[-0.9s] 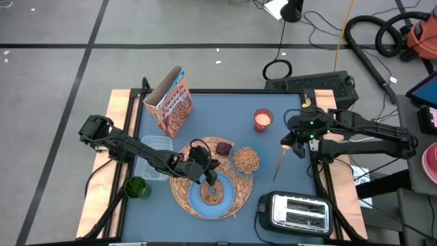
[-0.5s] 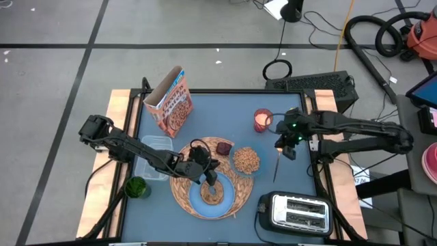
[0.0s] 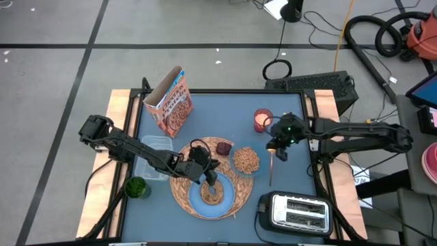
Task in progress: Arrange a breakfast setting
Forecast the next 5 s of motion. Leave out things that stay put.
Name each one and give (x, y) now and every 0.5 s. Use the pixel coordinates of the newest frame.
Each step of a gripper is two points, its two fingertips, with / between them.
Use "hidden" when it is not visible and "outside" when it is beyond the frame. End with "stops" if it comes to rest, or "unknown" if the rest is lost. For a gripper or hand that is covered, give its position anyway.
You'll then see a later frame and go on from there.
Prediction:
robot's left gripper: (218, 161)/(220, 163) (218, 161)/(220, 163) (218, 161)/(220, 163) (218, 161)/(220, 163) (218, 161)/(220, 163) (218, 161)/(220, 163) (218, 161)/(220, 164) (217, 156)/(218, 159) (191, 142)/(191, 146) (175, 133)/(175, 137) (164, 127)/(165, 131)
robot's right gripper: (266, 149)/(266, 148) (264, 147)/(264, 146) (265, 145)/(265, 144) (264, 145)/(264, 143) (263, 147)/(264, 141) (262, 145)/(264, 138) (263, 144)/(264, 137) (266, 141)/(267, 134) (269, 137)/(270, 129) (271, 137)/(271, 133) (271, 135)/(271, 135)

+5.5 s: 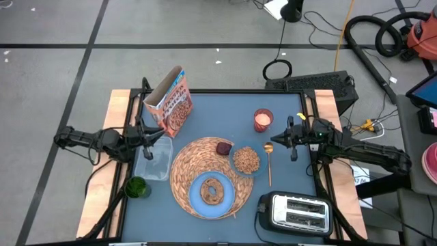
robot's right gripper: (271, 138)/(271, 138) (271, 139)/(271, 139) (269, 139)/(269, 139) (268, 139)/(269, 139) (268, 142)/(268, 142) (272, 152)/(272, 151) (273, 142)/(273, 142) stops

